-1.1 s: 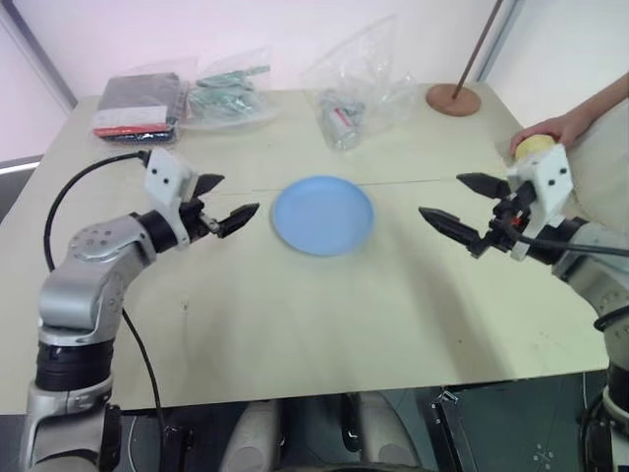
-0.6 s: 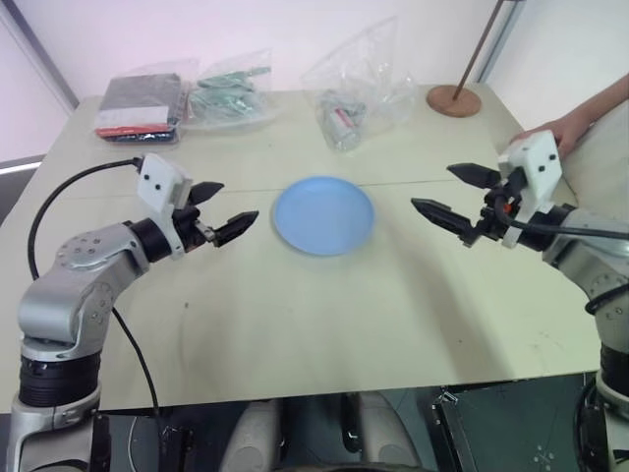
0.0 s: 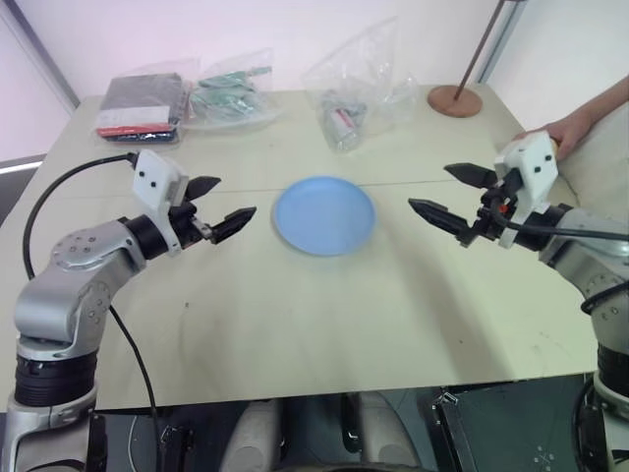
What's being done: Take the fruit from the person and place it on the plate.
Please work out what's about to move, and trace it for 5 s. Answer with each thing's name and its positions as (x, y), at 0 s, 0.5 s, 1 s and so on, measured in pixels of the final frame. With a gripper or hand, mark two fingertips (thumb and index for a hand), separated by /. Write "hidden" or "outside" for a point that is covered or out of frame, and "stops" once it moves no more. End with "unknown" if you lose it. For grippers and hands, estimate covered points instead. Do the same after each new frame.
yellow fruit: (537, 155) (463, 119) (370, 74) (339, 60) (344, 61) (343, 57) (334, 79) (318, 140) (312, 190) (323, 208) (337, 206)
left gripper: (220, 179)/(257, 207) (224, 168)/(261, 195) (228, 153)/(266, 180) (228, 148)/(267, 174) (227, 148)/(266, 174) (226, 147)/(265, 174) (224, 151)/(263, 178) (222, 160)/(259, 186) (222, 172)/(257, 197) (224, 177)/(258, 202) (229, 180)/(259, 206)
right gripper: (443, 167)/(408, 200) (428, 149)/(391, 180) (409, 126)/(369, 154) (386, 95)/(344, 118) (367, 79)/(325, 97) (354, 69)/(316, 84) (346, 88)/(314, 103) (330, 144)/(302, 162) (323, 190)/(300, 209) (333, 208)/(312, 227) (362, 187)/(338, 205)
person's hand: (556, 158)/(512, 149) (477, 119)/(436, 114) (378, 70)/(342, 71) (348, 55)/(309, 59) (357, 58)/(312, 60) (359, 53)/(312, 55) (401, 74)/(362, 74) (513, 127)/(493, 124) (595, 171)/(589, 169) outside outside

